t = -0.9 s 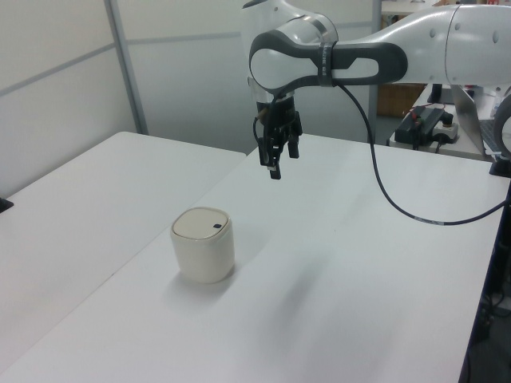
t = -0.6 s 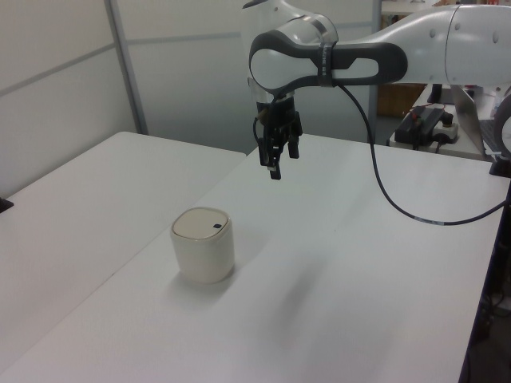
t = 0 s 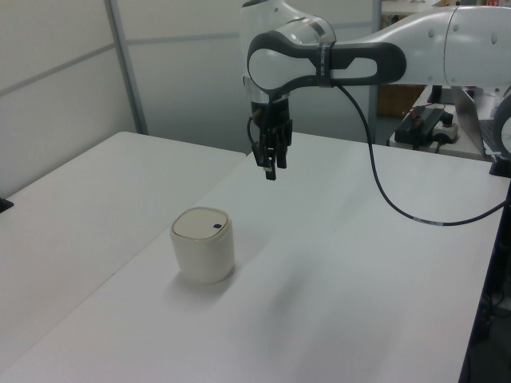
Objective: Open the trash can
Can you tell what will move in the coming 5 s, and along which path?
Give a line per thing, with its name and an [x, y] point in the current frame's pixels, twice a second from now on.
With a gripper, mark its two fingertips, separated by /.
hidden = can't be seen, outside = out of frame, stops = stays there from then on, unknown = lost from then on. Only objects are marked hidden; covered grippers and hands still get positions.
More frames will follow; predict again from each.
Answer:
cream trash can lid: [200, 223] [200, 223] [200, 223] [200, 224] [187, 207] [181, 202] stops
black robot gripper: [271, 178]/[282, 167] [258, 182]/[261, 180] [211, 209]/[214, 207] [205, 229]/[208, 227] [217, 204]/[220, 202] [259, 176]/[267, 168] [272, 176]/[287, 158] [273, 176]/[289, 156] stops

